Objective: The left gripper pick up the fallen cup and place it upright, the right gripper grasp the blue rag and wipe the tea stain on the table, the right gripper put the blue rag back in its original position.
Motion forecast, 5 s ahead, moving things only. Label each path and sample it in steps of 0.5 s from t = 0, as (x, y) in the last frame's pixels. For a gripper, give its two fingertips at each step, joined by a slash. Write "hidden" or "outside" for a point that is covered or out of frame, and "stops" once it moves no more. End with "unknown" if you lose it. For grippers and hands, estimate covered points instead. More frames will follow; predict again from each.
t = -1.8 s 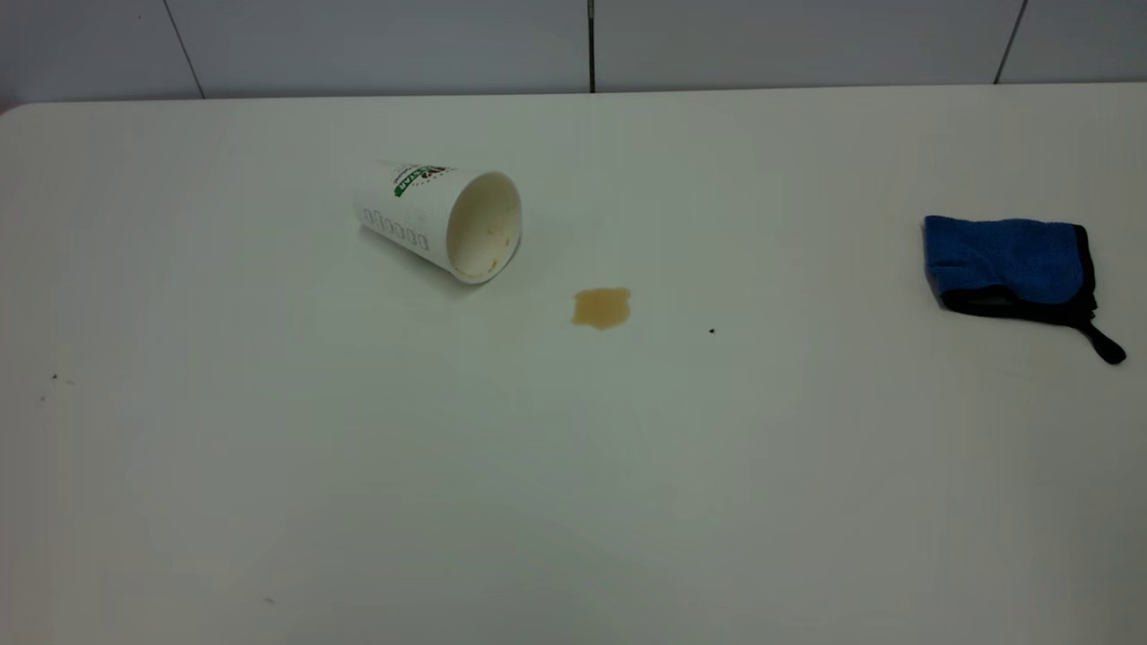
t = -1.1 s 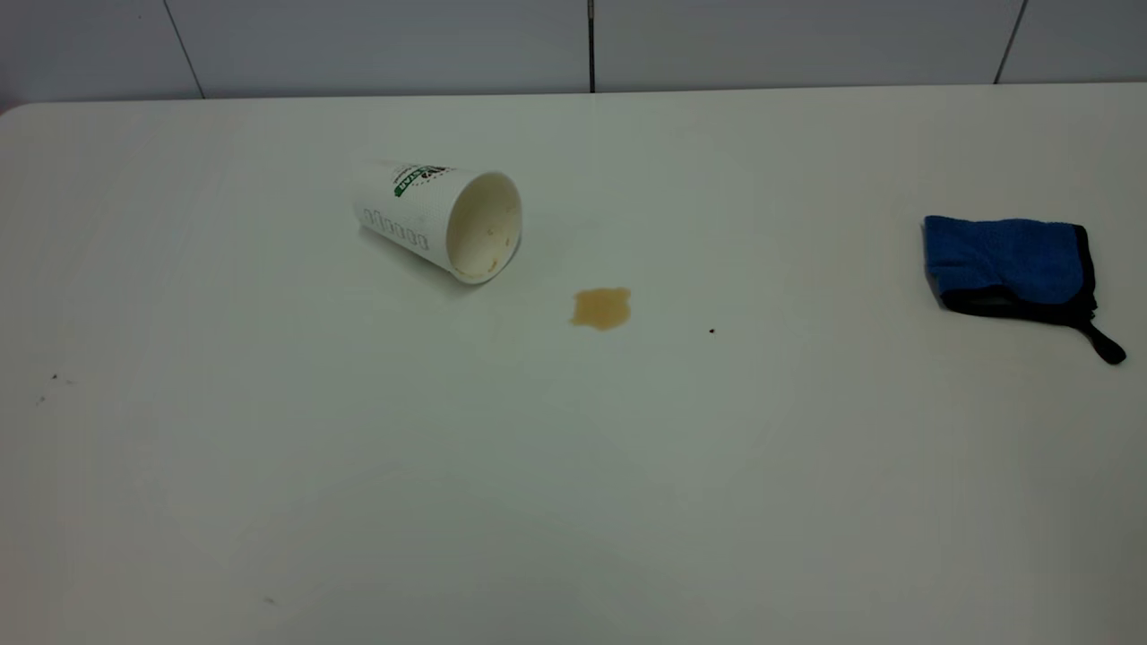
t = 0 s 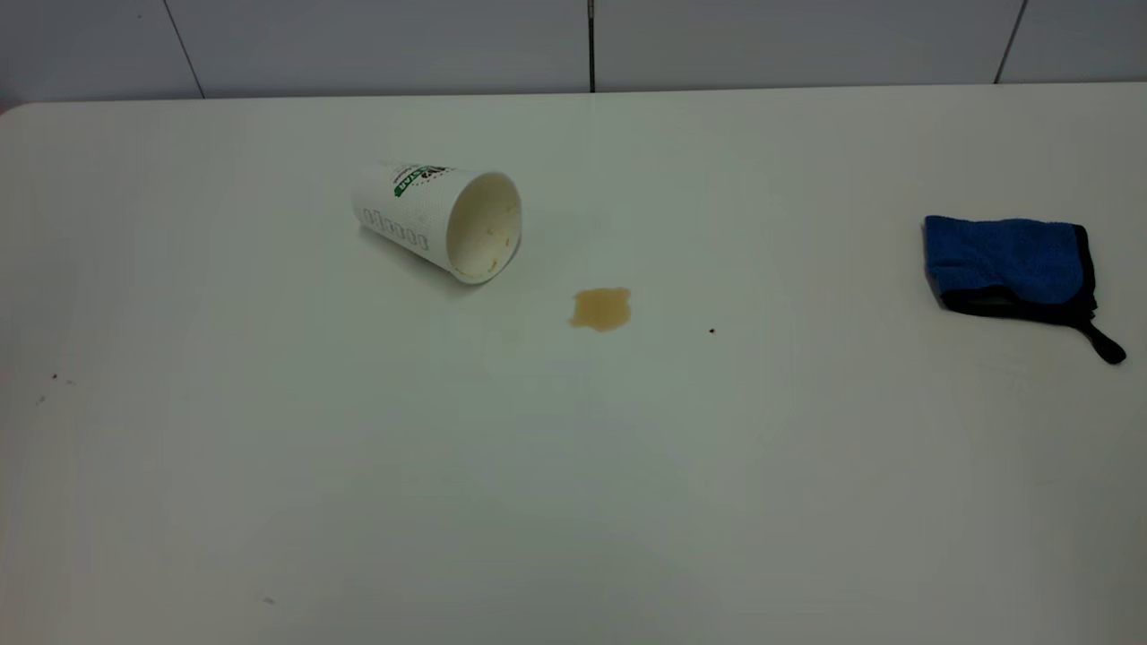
white paper cup: (441, 222) (441, 222) (441, 222) (441, 222) (441, 222) (427, 116) (409, 91) (381, 159) (360, 198) (353, 199) (351, 199)
robot's left gripper: outside outside (260, 73)/(319, 129) (436, 164)/(474, 215) (446, 151)/(471, 197) (437, 89)/(438, 90) (360, 43)/(361, 43) (326, 118)/(327, 118) (311, 140)/(329, 140) (282, 124)/(327, 125) outside

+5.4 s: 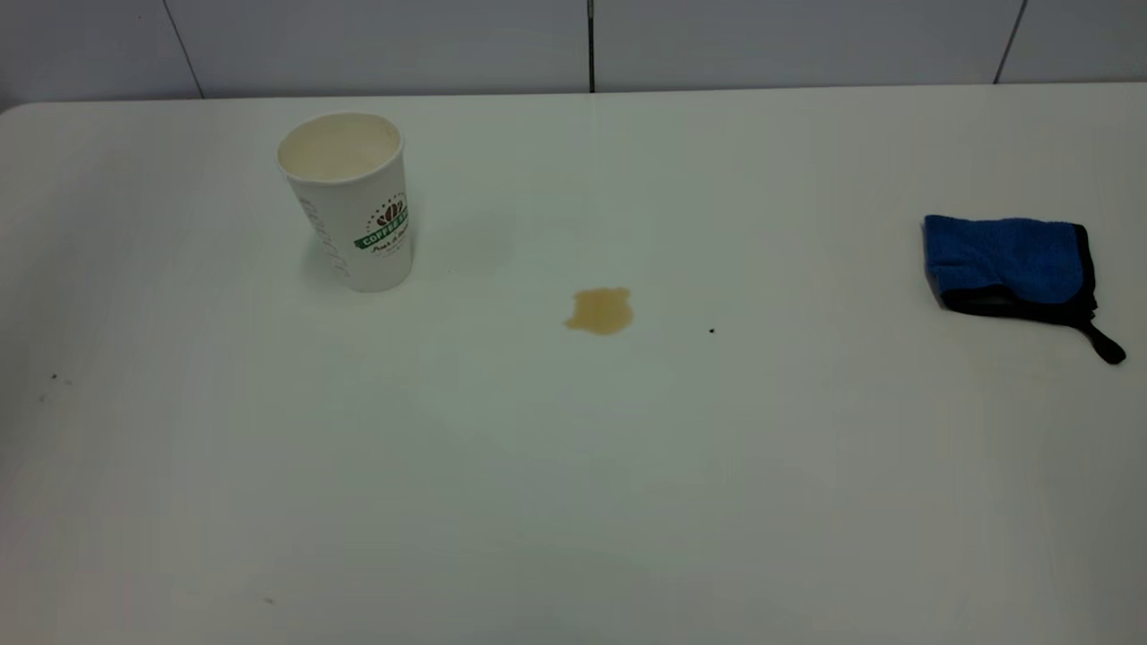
blue rag with black trim: (1014, 272) (1014, 272) (1014, 272) (1014, 272) (1014, 272) (1014, 272) (1014, 272) (1014, 272) (1014, 272) (1014, 272) (984, 273)
robot's right gripper: outside outside outside outside outside outside outside (1014, 61)/(1115, 52) (958, 198)/(1047, 188) (949, 256)/(1031, 243) (960, 271)/(1018, 266)

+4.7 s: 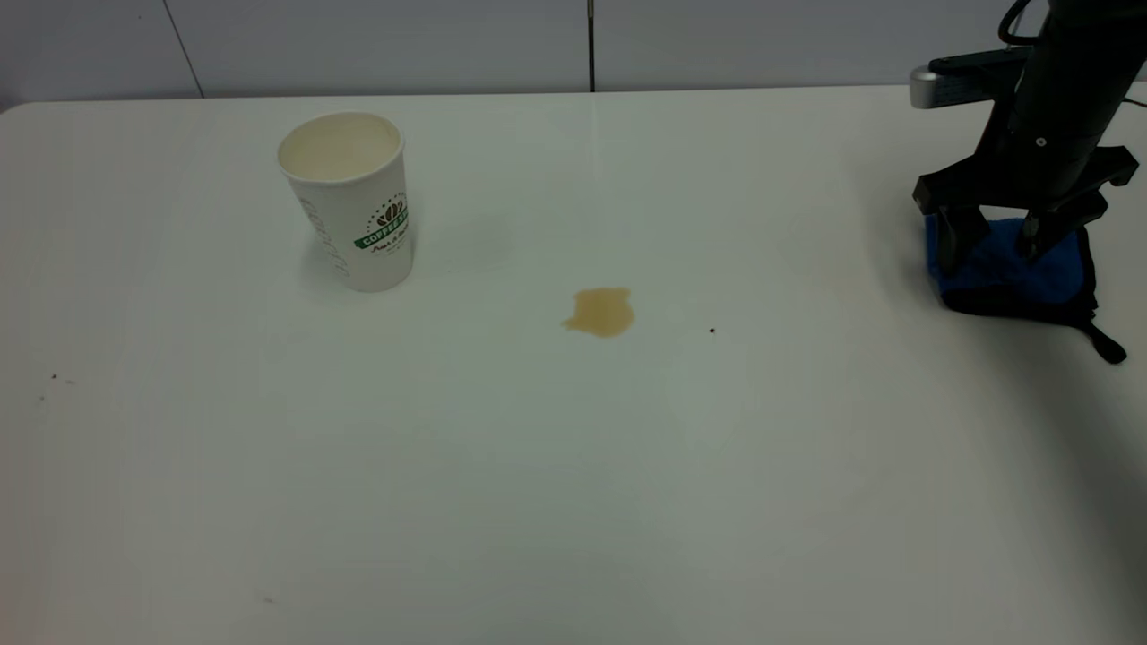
blue rag with black trim: (1014, 272) (967, 273) (859, 241) (726, 240) (633, 288) (617, 306) (651, 307) (680, 309) (826, 275) (938, 257) (961, 258)
robot's right gripper: (948, 258)/(1027, 246) (971, 269)/(986, 268) (859, 229)/(864, 229) (700, 215)/(705, 214) (619, 261)/(624, 260) (542, 332)/(547, 331) (664, 278)/(669, 278) (632, 317)/(637, 317) (811, 272)/(816, 273) (917, 256)/(944, 259) (926, 144)/(1011, 153)

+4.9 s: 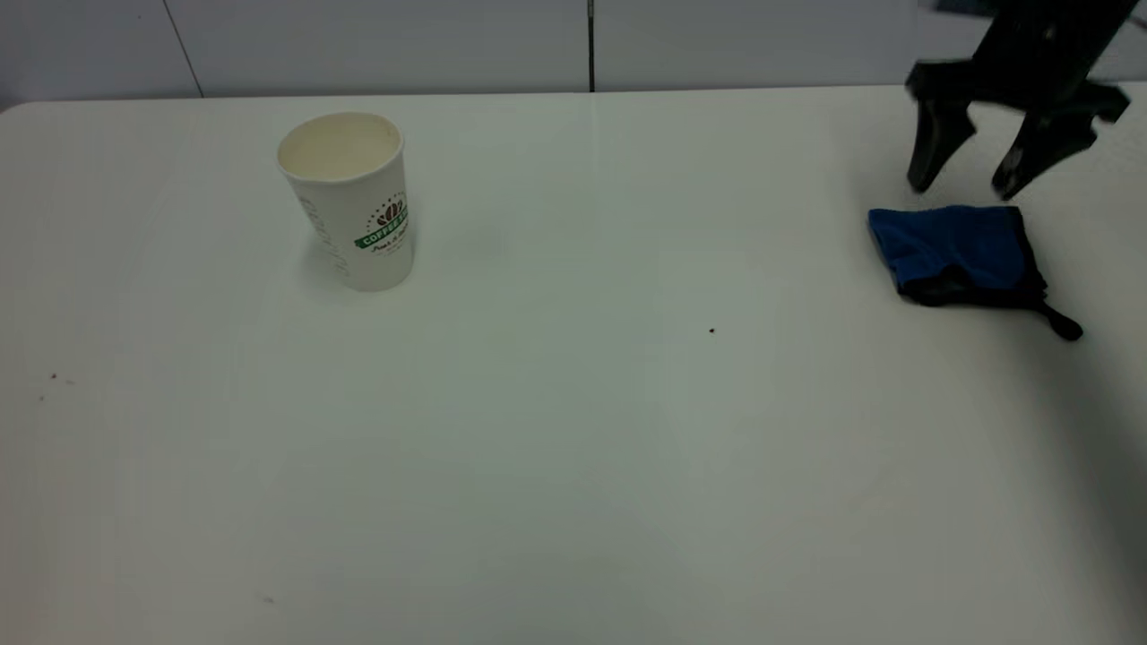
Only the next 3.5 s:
robot's right gripper: (914, 188)/(996, 196) outside outside outside outside stops

